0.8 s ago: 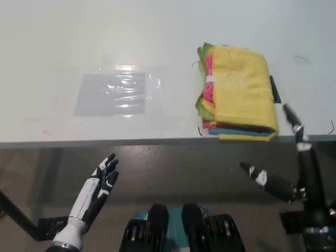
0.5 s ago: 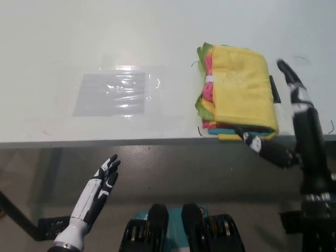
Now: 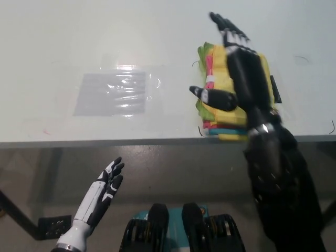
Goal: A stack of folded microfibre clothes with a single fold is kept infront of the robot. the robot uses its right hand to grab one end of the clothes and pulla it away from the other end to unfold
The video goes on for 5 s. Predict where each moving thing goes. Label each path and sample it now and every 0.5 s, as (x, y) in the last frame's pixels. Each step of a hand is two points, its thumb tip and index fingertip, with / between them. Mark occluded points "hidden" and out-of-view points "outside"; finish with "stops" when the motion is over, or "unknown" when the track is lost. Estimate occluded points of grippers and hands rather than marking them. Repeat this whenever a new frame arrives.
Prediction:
stack of colourful microfibre cloths: (237, 93) (237, 93) (237, 93) (234, 92) (235, 92) (236, 92) (237, 92) (237, 94) (238, 94) (255, 95) (268, 98)
left robot hand: (121, 176)/(120, 157) (123, 179)/(121, 160) (125, 182)/(122, 161) (125, 182)/(122, 161) (128, 183)/(123, 161) (129, 181)/(124, 159) (129, 180)/(124, 158) (129, 179)/(124, 157) (130, 179)/(125, 157) (128, 178)/(124, 157) (122, 177)/(120, 157)
right robot hand: (190, 88)/(211, 13) (206, 91)/(224, 28) (217, 93)/(235, 43) (208, 88)/(234, 51) (199, 70)/(230, 25) (198, 82)/(227, 41) (208, 89)/(224, 64) (223, 77)/(230, 63) (241, 76)/(247, 59) (294, 84)/(301, 70) outside

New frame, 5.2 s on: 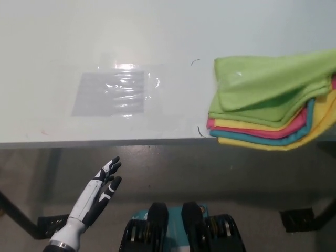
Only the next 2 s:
left robot hand: (120, 177)/(119, 157) (118, 177)/(118, 157) (117, 170)/(117, 150) stops
right robot hand: outside outside outside (237, 170)/(281, 110) (237, 182)/(272, 129)

